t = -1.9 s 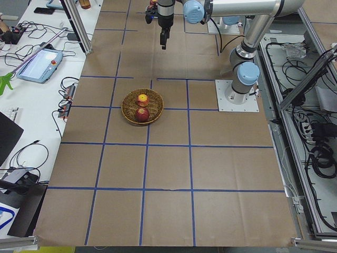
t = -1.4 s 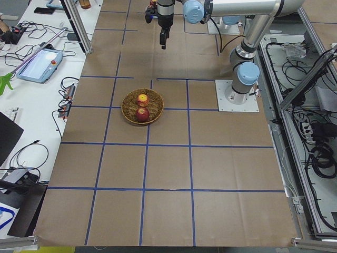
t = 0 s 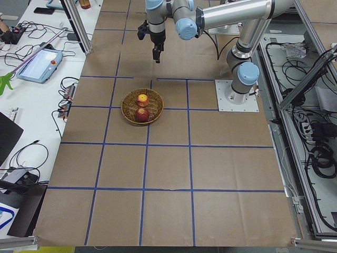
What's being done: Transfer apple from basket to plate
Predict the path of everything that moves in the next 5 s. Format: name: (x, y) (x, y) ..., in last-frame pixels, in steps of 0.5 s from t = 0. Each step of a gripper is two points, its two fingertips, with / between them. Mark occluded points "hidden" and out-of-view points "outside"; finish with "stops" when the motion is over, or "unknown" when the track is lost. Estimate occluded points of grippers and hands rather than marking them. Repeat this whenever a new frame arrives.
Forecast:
red-yellow apple: (143, 100) (143, 100) (143, 100) (143, 100) (143, 98) (142, 78) (142, 58) (144, 50) (147, 46) (147, 48) (148, 49)
robot's left gripper: (158, 64)/(162, 52) (145, 88)/(152, 77) (141, 100)/(148, 89) (140, 106)/(147, 95) (142, 105)/(146, 98) (140, 89)/(143, 83) (143, 61)/(144, 56) (145, 49)/(147, 45) (148, 50)/(149, 46) (149, 52)/(150, 48) (147, 51)/(150, 44)

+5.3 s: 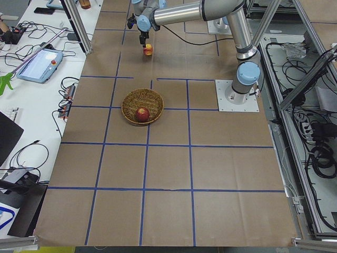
red-yellow apple: (148, 50) (148, 50) (148, 50) (148, 50) (148, 50) (148, 50) (148, 50) (147, 48) (151, 25) (153, 11) hidden
robot's left gripper: (145, 48)/(148, 39) (145, 41)/(149, 32) (160, 40)/(163, 30) (164, 42)/(167, 31) stops
robot's right gripper: outside outside outside (156, 8)/outside (151, 31)/(153, 24) (148, 46)/(150, 38) (148, 54)/(150, 46) (148, 52)/(149, 47) (146, 30)/(147, 26) (150, 3)/outside outside

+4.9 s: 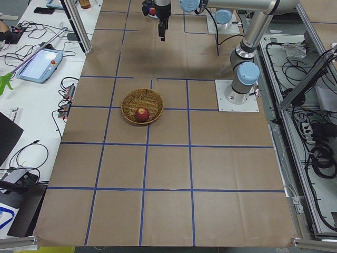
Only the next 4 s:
robot's right gripper: outside outside (156, 1)/outside (156, 2)/outside outside outside outside outside outside

